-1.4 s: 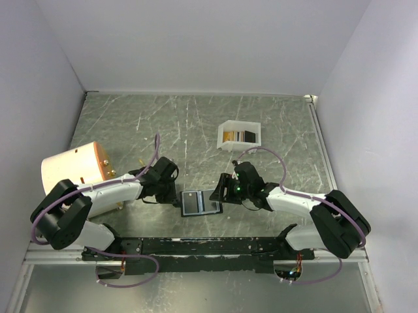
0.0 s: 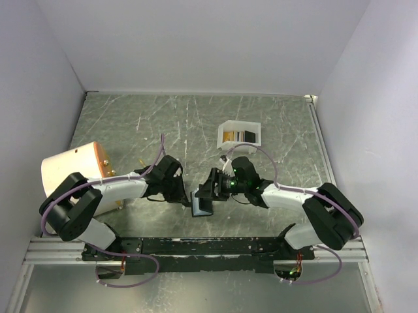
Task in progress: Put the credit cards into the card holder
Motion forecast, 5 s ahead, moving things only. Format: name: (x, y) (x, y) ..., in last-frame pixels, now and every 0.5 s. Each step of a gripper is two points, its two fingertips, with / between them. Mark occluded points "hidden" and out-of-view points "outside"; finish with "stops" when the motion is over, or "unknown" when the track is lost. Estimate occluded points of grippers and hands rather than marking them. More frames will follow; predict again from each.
robot's left gripper: (187, 202)/(188, 202) (187, 202)/(191, 201) (187, 201)/(191, 200) (187, 200)/(192, 198) (188, 200)/(193, 198) (186, 198)/(191, 197) (187, 191)/(192, 190) stops
robot's right gripper: (195, 195)/(203, 198) (200, 199)/(205, 200) (198, 201)/(203, 201) (199, 202)/(203, 201) (198, 201)/(202, 200) (192, 200)/(195, 200) (192, 201)/(195, 201) (190, 200)/(194, 200) stops

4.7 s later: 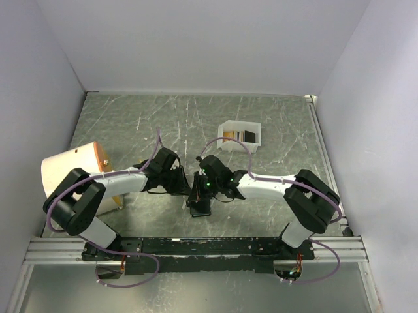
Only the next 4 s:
robot's left gripper: (188, 193)/(192, 192) (187, 195)/(191, 194) (187, 195)/(191, 194) (187, 193)/(192, 192) (193, 194)/(194, 194) (196, 199)/(196, 199) stops
robot's right gripper: (189, 199)/(190, 199) (194, 198)/(195, 198) (197, 198)/(198, 198) stops

